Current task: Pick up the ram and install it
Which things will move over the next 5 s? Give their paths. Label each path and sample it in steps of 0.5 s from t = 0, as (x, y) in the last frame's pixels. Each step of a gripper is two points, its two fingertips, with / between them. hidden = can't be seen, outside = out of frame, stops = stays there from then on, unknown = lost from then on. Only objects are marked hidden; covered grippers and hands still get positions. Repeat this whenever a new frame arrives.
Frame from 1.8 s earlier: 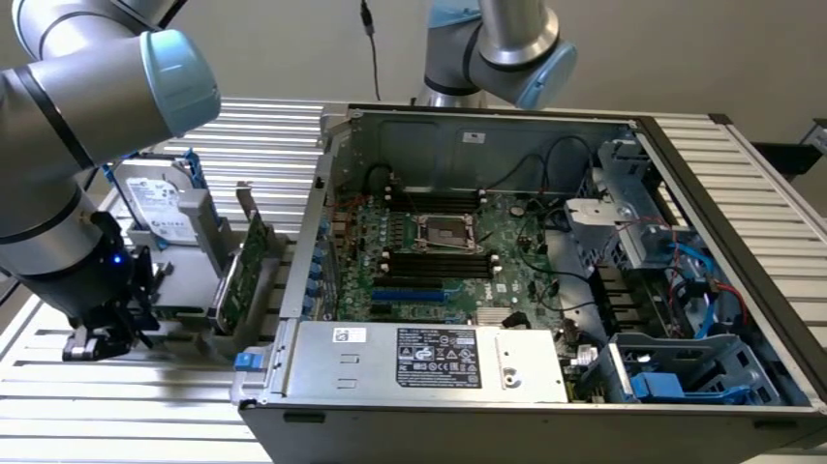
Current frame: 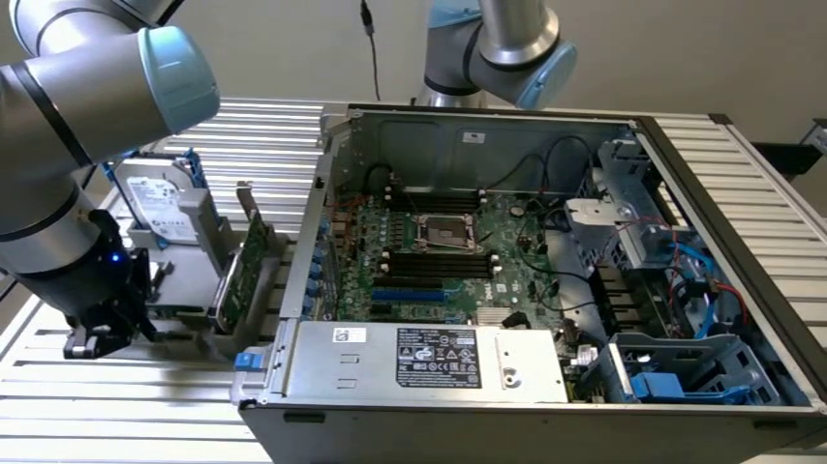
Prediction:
green RAM stick: (136, 338) (125, 329) (115, 320) (105, 312) (107, 300) (115, 287) (129, 275) (146, 262) (165, 250) (186, 240) (208, 233)
gripper: (140, 338)/(139, 342) (135, 331)/(133, 334) (126, 320)/(125, 323) (117, 309)/(115, 312) (115, 298)/(114, 301) (125, 285)/(124, 289) (139, 272)/(137, 276) (154, 259)/(153, 262) (172, 246)/(171, 249) (193, 235)/(192, 238) (216, 228)/(215, 231)

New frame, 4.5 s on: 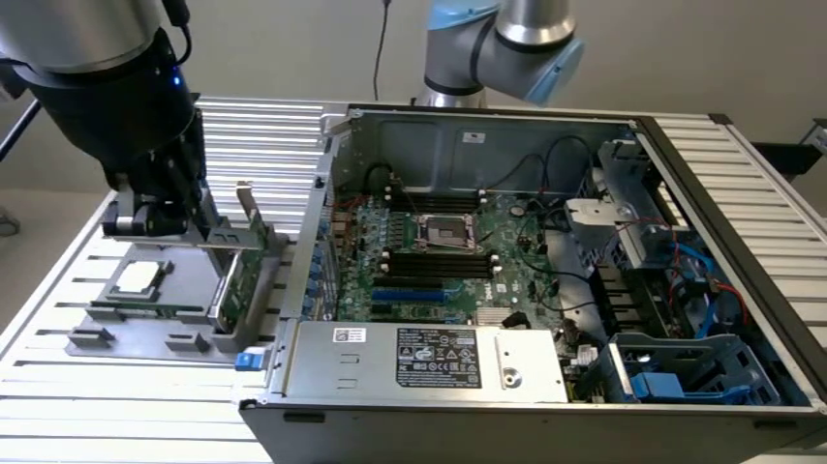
green RAM stick: (186, 240) (208, 233) (232, 229) (257, 227) (282, 227) (308, 227) (335, 225) (362, 224) (387, 222) (405, 217) (422, 213)
gripper: (193, 235)/(192, 238) (216, 228)/(215, 231) (242, 225)/(241, 229) (268, 226)/(267, 229) (295, 226)/(294, 229) (321, 226)/(321, 229) (347, 226)/(347, 229) (374, 225)/(374, 228) (400, 223)/(400, 226) (424, 221)/(425, 224) (443, 217)/(443, 220)

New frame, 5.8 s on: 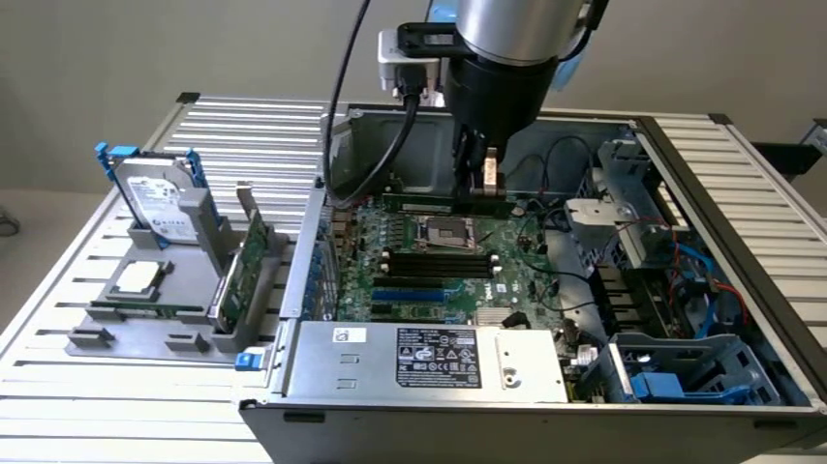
green RAM stick: (450, 205) (450, 196) (450, 187) (448, 179) (447, 172) (447, 169) (447, 169) (447, 169) (446, 169) (445, 170) (444, 180)
gripper: (458, 206)/(458, 209) (460, 198)/(461, 200) (459, 187)/(460, 190) (457, 178)/(458, 180) (455, 170)/(456, 172) (454, 168)/(455, 170) (454, 168)/(455, 170) (454, 168)/(455, 170) (454, 168)/(455, 170) (453, 171)/(453, 173) (451, 178)/(452, 180)

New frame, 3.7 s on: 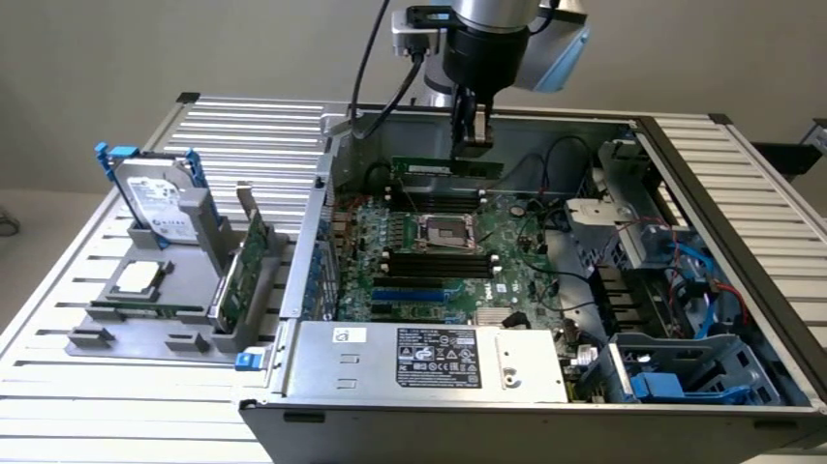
green RAM stick: (447, 169) (445, 170) (444, 174) (443, 183) (442, 193) (442, 202) (441, 211) (443, 219) (446, 227) (446, 234) (445, 240)
gripper: (454, 168)/(455, 170) (454, 168)/(455, 170) (452, 174)/(452, 176) (451, 182)/(451, 184) (450, 196)/(451, 198) (450, 206)/(450, 208) (449, 213)/(449, 215) (451, 221)/(452, 223) (455, 228)/(455, 231) (454, 234)/(455, 236) (454, 240)/(454, 242)

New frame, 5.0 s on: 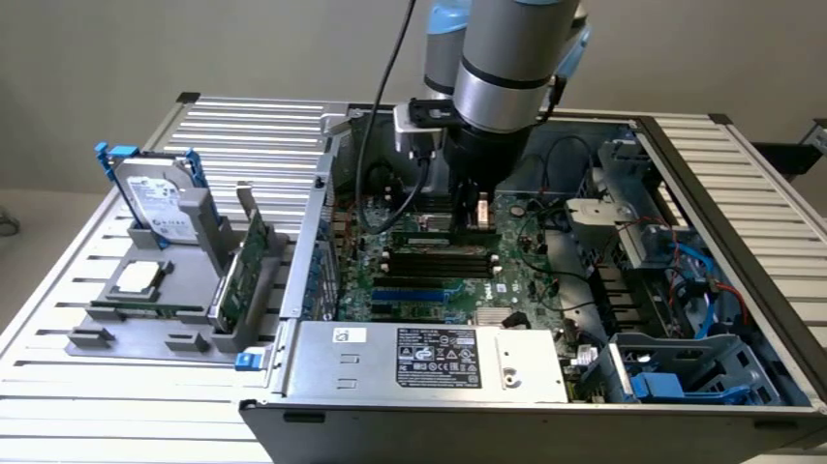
green RAM stick: (445, 240) (444, 245) (443, 251) (442, 256) stops
gripper: (454, 240)/(454, 242) (453, 245)/(454, 248) (452, 251)/(453, 254) (452, 256)/(452, 259) stops

